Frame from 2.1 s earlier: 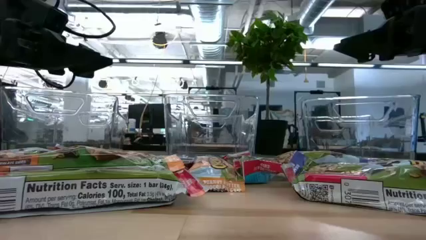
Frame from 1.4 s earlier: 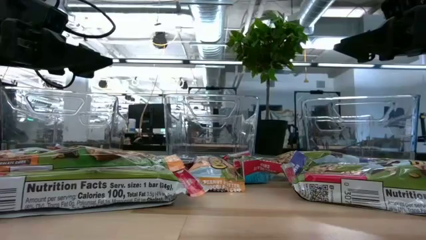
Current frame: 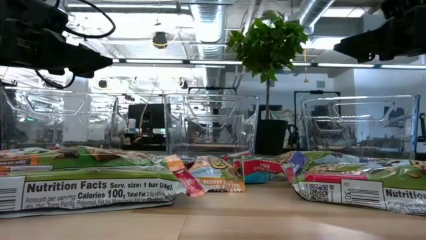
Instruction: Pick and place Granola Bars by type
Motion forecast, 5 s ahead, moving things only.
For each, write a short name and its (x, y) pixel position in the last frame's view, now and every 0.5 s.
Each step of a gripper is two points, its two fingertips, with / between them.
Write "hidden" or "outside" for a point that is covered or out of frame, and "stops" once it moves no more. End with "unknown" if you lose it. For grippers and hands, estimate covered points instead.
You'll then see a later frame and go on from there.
robot's left gripper: (112, 63)/(100, 59) (112, 63)/(100, 59) (112, 63)/(100, 59) (110, 59)/(97, 51) (118, 55)/(113, 42) (116, 36)/(114, 23) (110, 29)/(97, 16) (106, 28)/(89, 15) (103, 18)/(85, 5) stops
robot's right gripper: (340, 43)/(334, 47) (340, 43)/(334, 47) (340, 43)/(334, 47) (344, 16)/(336, 27) outside/(336, 14) outside outside (419, 62)/(407, 68) outside outside outside

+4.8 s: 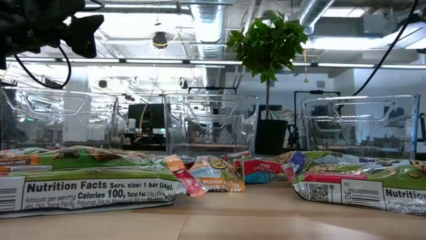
orange and green granola bar: hidden hidden hidden hidden hidden hidden (360, 59) (328, 62) (315, 57) (285, 63) (259, 96)
robot's left gripper: (103, 18)/(85, 6) (103, 19)/(86, 6) (104, 19)/(86, 6) (104, 19)/(86, 6) (104, 19)/(86, 6) (104, 19)/(87, 6) (107, 23)/(92, 11) (108, 23)/(93, 12) (109, 25)/(95, 13) (109, 25)/(96, 14) (111, 27)/(99, 17)
robot's right gripper: outside outside outside outside outside outside (343, 72)/(346, 71) (324, 68)/(327, 67) (318, 65)/(321, 64) (262, 63)/(264, 63) (214, 82)/(216, 83)

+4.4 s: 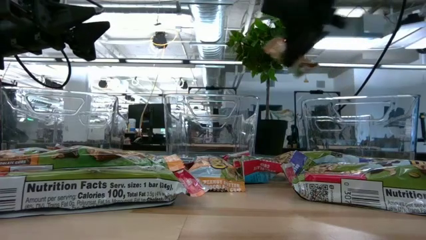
orange and green granola bar: (290, 57) (264, 89) (237, 122) (216, 148) stops
robot's left gripper: (109, 25)/(96, 14) (111, 27)/(99, 17) (111, 28)/(100, 18) (111, 29)/(100, 19) (112, 31)/(100, 20) (112, 30)/(100, 19) (96, 12)/outside outside (153, 39)/(130, 24) (137, 129)/(107, 124) (142, 134)/(116, 132)
robot's right gripper: (284, 66)/(286, 65) (220, 72)/(222, 73) (215, 98)/(218, 99) (212, 75)/(222, 79) (288, 6)/(293, 16) (376, 67)/(376, 71) (385, 105)/(389, 104) (399, 65)/(397, 67) (384, 41)/(382, 42) outside outside

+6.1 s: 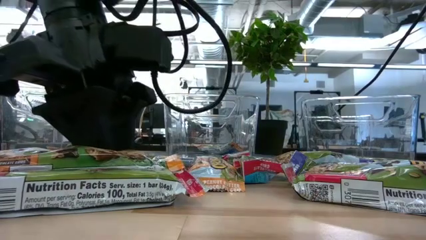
green and pink granola bar: (133, 164) (140, 149) (146, 99) (137, 67) (141, 58) (160, 41) (166, 26) (118, 12) (98, 48) (90, 92) (86, 126)
robot's left gripper: (130, 169)/(114, 176) (130, 167)/(121, 171) (156, 103)/(150, 106) (125, 62)/(124, 66) (132, 66)/(133, 71) (156, 43)/(158, 47) (171, 28)/(171, 30) (123, 9)/(123, 9) (91, 62)/(93, 63) (85, 91)/(88, 92) (84, 102)/(89, 105)
robot's right gripper: outside outside outside outside outside outside outside outside outside/(420, 11) stops

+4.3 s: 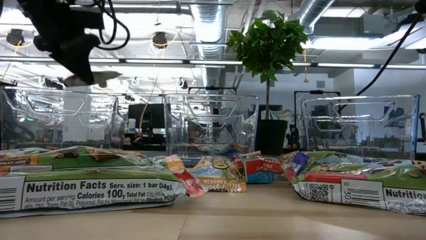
green and pink granola bar: (92, 78) (88, 112) (84, 146) stops
robot's left gripper: (89, 82)/(91, 83) (83, 103)/(86, 105) (84, 105)/(89, 108) (127, 54)/(124, 50) (110, 25)/(102, 23) (112, 30)/(106, 30) stops
robot's right gripper: outside/(418, 11) outside/(418, 11) outside/(419, 11) (394, 68)/(394, 69) (384, 102)/(387, 100) (371, 121)/(381, 118) (385, 149)/(393, 147) (389, 151)/(395, 148) (399, 162)/(414, 157) (402, 178)/(424, 171) (411, 178)/(418, 175)

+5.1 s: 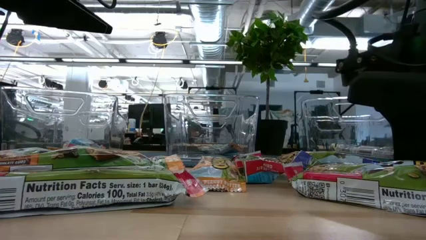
blue granola bar: (393, 169) (366, 99) (345, 47) (345, 62) (349, 78) (350, 115) (349, 156) stops
robot's left gripper: (112, 30)/(106, 30) (112, 30)/(106, 30) (112, 30)/(106, 30) (112, 31)/(106, 31) (117, 35)/(114, 36) (122, 40)/(119, 41) (122, 40)/(119, 41) (116, 45)/(107, 43) (105, 27)/(82, 13) (106, 55)/(70, 39) (118, 131)/(86, 126)
robot's right gripper: (412, 178)/(417, 176) (358, 104)/(360, 104) (340, 57)/(343, 57) (347, 71)/(349, 70) (359, 91)/(362, 90) (349, 105)/(354, 104) (343, 113)/(355, 108) (334, 59)/(342, 61) outside/(381, 2) (417, 3)/(400, 11) (418, 1)/(402, 10)

